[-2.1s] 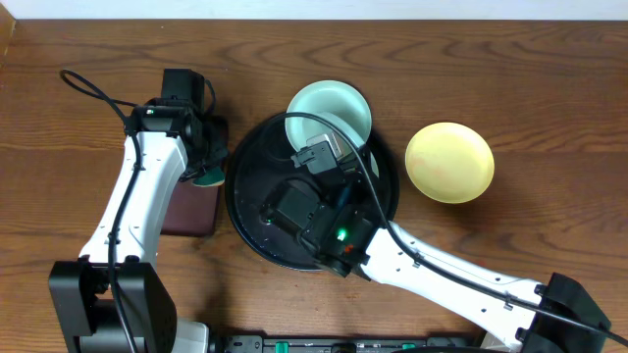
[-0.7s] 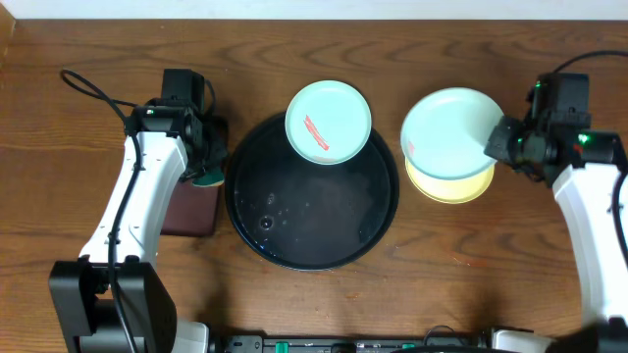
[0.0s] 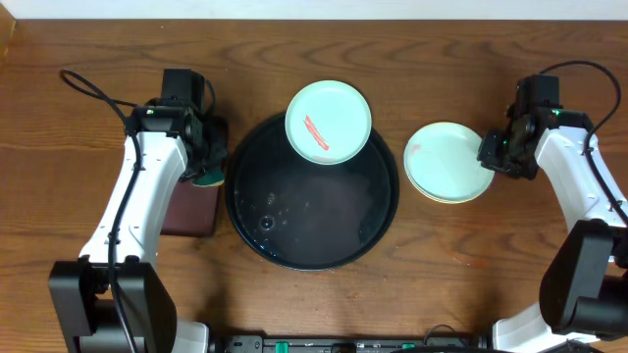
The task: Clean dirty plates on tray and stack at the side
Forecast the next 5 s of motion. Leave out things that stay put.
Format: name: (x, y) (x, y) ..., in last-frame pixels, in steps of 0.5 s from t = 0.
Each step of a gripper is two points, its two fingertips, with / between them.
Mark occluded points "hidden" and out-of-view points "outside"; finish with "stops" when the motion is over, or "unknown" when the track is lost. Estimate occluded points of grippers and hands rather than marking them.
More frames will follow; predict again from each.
mint green plate: (329, 122) (329, 122) (328, 122) (326, 127) (320, 146) (316, 167) (315, 177) stops
green and yellow sponge: (208, 166) (208, 166) (208, 166) (208, 166) (208, 166) (208, 166) (213, 166) (247, 161) (294, 175) (315, 172) (308, 179)
robot's left gripper: (200, 161)/(202, 160) (200, 161)/(202, 160) (200, 160)/(203, 159) (200, 160)/(203, 159) (200, 160)/(203, 159) (200, 160)/(203, 159) (204, 160)/(206, 159) (241, 154)/(243, 153) (298, 173)/(300, 173) (321, 174)/(323, 174) (290, 164)/(292, 163)
robot's right gripper: (486, 160)/(498, 165) (443, 104)/(466, 107) (361, 91)/(380, 85) (353, 107)/(355, 107) (362, 128)/(362, 128) (354, 166)/(354, 166) stops

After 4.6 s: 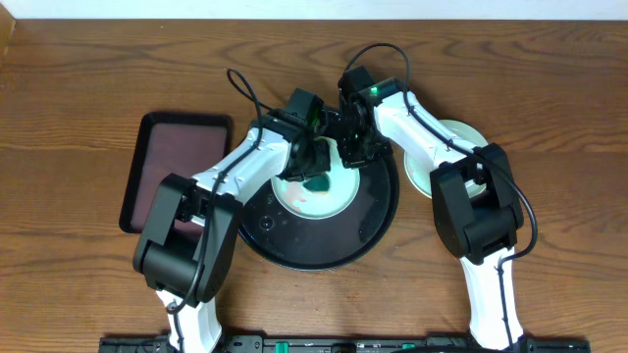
green and yellow sponge: (318, 171) (306, 181) (300, 175) (303, 178) (298, 170) (301, 176) (297, 178) (299, 183) (295, 183) (276, 173) (256, 165)
robot's left gripper: (316, 169)/(318, 168) (289, 169)/(292, 169) (303, 177)/(305, 177) (290, 175)/(292, 175) (303, 157)/(306, 156) (287, 179)/(289, 178) (304, 165)/(306, 165) (291, 188)/(293, 187) (284, 173)/(287, 172) (287, 182)/(289, 181) (232, 148)/(234, 147)
robot's right gripper: (353, 166)/(353, 166) (352, 167)/(352, 167) (352, 167)/(352, 167) (351, 167)/(351, 167) (351, 167)/(351, 167) (351, 167)/(351, 167) (351, 167)/(351, 167) (351, 166)/(351, 166) (351, 167)/(351, 167) (349, 168)/(349, 168) (364, 152)/(364, 152)

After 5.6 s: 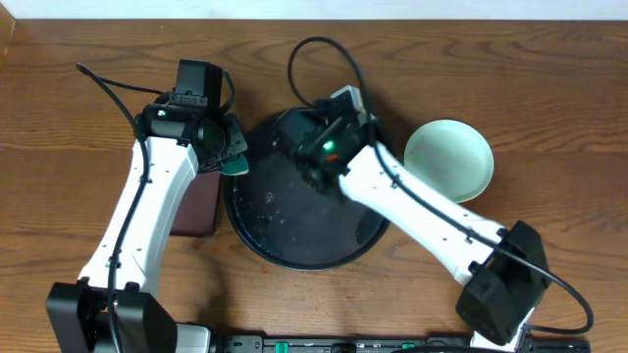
mint green plate: hidden (372, 108) (364, 130) (373, 140) (426, 146) (452, 156) (448, 160) stops
green and yellow sponge: (232, 155) (232, 155) (232, 155) (232, 155) (232, 155) (213, 156) (189, 166) (182, 180) stops
robot's left gripper: (226, 148)/(229, 147) (225, 148)/(228, 147) (225, 148)/(228, 147) (225, 148)/(228, 147) (225, 148)/(228, 146) (217, 147)/(220, 147) (174, 153)/(177, 152) (170, 182)/(196, 178) (161, 168)/(195, 161) (156, 159)/(192, 152) (156, 159)/(192, 152)
robot's right gripper: (385, 134)/(385, 134) (396, 123)/(396, 123) (405, 126)/(405, 126) (404, 135)/(404, 135) (487, 146)/(487, 146) (485, 161)/(505, 170) (441, 144)/(480, 151) (412, 144)/(457, 146) (415, 132)/(462, 134) (433, 118)/(487, 119) (459, 123)/(521, 120)

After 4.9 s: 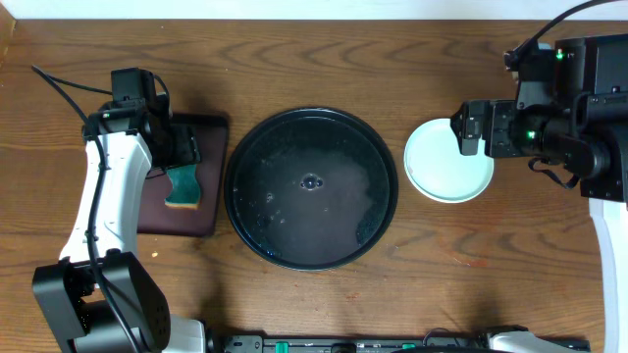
robot's left gripper: (156, 159)/(192, 152) (156, 159)/(192, 152) (157, 159)/(192, 152) (157, 159)/(192, 152) (157, 159)/(192, 152) (157, 159)/(192, 152) (141, 141)/(179, 133) (130, 160)/(173, 152) (162, 194)/(203, 191) (164, 202)/(211, 201) (163, 202)/(211, 201)
robot's right gripper: (454, 122)/(514, 120) (469, 98)/(533, 98) (466, 163)/(521, 166) (464, 200)/(515, 205) (467, 198)/(519, 201) stops

